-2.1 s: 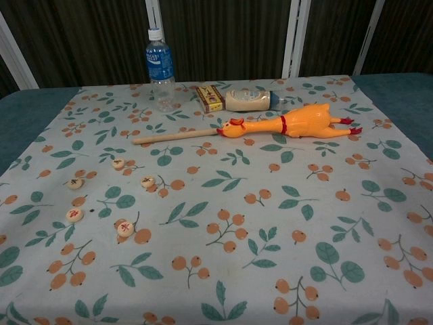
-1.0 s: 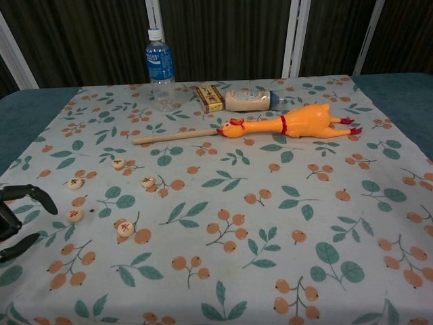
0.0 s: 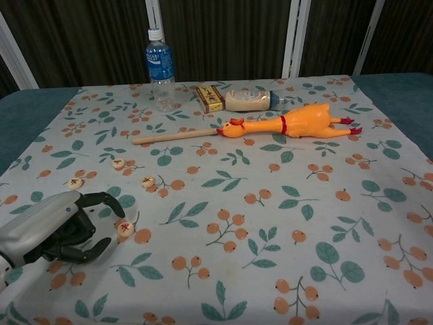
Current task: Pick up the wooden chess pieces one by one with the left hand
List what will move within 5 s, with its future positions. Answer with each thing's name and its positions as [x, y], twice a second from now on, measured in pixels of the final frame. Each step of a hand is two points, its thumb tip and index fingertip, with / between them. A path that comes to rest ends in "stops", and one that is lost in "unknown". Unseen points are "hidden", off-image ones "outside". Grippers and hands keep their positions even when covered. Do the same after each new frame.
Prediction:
wooden chess piece with red character: [125, 229] [125, 229] [123, 231] [115, 224] [87, 201] [67, 207] [70, 209] stops
left robot hand: [110, 240]/[123, 216] [121, 240]/[132, 220] [124, 240]/[132, 225] [116, 233]/[123, 218] [87, 210]/[95, 195] [67, 216]/[75, 201] [70, 218]/[78, 204] [73, 220]/[81, 206] [71, 213]/[80, 198] [68, 202]/[79, 183] [63, 174]/[72, 157]

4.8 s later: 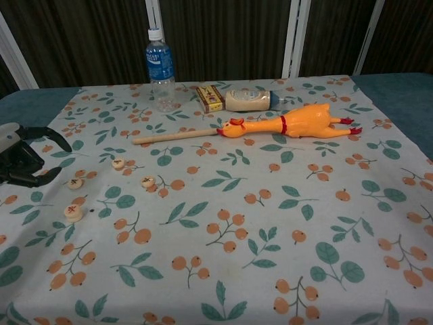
wooden chess piece with black character: [75, 183] [75, 183] [75, 183] [76, 183] [74, 174] [71, 189] [72, 200] [72, 205] [72, 206] [74, 205] [75, 205]
left robot hand: [60, 169]/[70, 151] [66, 181]/[75, 166] [71, 190]/[79, 176] [73, 190]/[79, 178] [72, 181]/[77, 168] [69, 195]/[76, 182] [69, 207]/[78, 193] [69, 213]/[78, 199] [68, 213]/[77, 199] [67, 209]/[77, 194] [67, 208]/[78, 193]

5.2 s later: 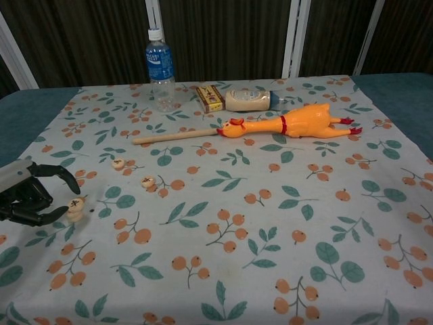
left robot hand: [68, 208]/[78, 193] [81, 215]/[94, 196] [72, 217]/[84, 201] [70, 211]/[84, 192] [73, 214]/[87, 194] [73, 212]/[87, 192] [83, 202]/[97, 181] [119, 176]/[128, 159] [142, 185]/[148, 170] [147, 189]/[151, 177] [146, 185]/[150, 174]

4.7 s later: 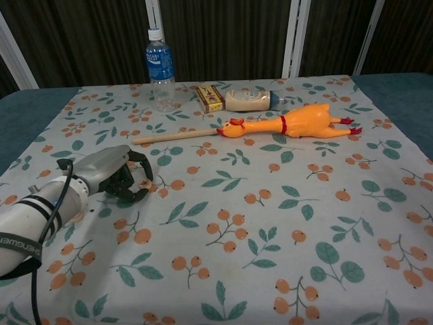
wooden chess piece with black character: [145, 185] [144, 176] [75, 174] [54, 194] [62, 200] [66, 203] stops
left robot hand: [147, 190]/[151, 179] [145, 182]/[150, 171] [75, 181]/[84, 168] [55, 201]/[63, 188] [63, 207]/[71, 194] [66, 210]/[74, 197] [66, 208]/[76, 193] [69, 161]/[79, 145] [92, 157]/[99, 143] [110, 168]/[116, 154] [114, 170]/[119, 158]

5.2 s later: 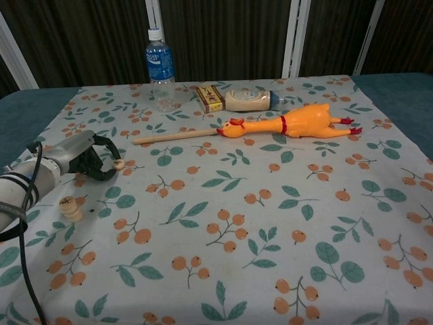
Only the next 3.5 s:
wooden chess piece with black character: [118, 164] [120, 164] [117, 154] [88, 172] [68, 185] [61, 194] [62, 197] [62, 198]
left robot hand: [115, 170]/[119, 158] [117, 170]/[120, 159] [114, 161]/[118, 149] [85, 179]/[91, 166] [64, 193]/[72, 178] [56, 201]/[65, 187] [57, 203]/[66, 190] [55, 205]/[68, 191]

